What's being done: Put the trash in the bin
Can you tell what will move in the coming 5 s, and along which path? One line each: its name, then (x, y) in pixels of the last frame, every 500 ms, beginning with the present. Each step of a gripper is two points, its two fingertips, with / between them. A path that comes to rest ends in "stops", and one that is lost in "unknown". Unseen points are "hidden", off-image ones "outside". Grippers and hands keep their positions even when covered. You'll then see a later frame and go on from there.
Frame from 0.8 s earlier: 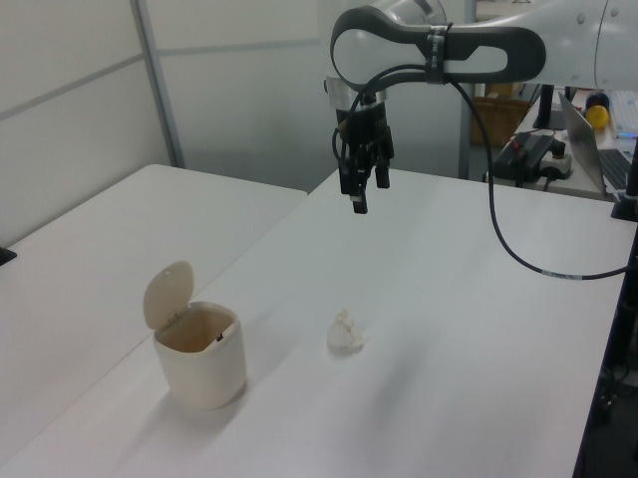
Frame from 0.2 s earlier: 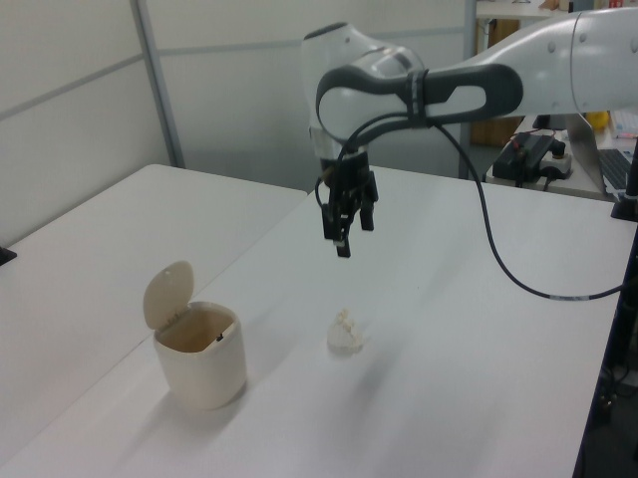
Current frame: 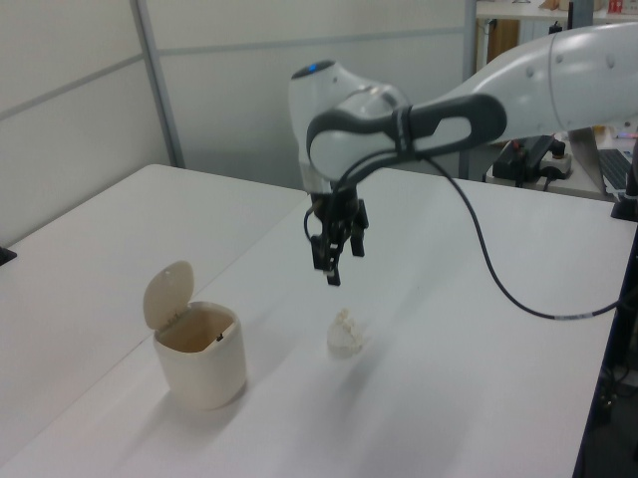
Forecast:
crumpled white paper: (344, 334) (344, 334) (346, 333) (306, 291) (263, 269) (220, 312) hidden hidden hidden hidden hidden
gripper: (358, 258)/(335, 285) (352, 304)/(331, 336) (353, 327)/(338, 350) (322, 300)/(315, 308) (262, 270)/(253, 277) (216, 320)/(201, 326) (226, 306)/(184, 323) (285, 294)/(249, 324) (352, 231)/(324, 260) (375, 206)/(350, 234) (380, 203)/(354, 231)

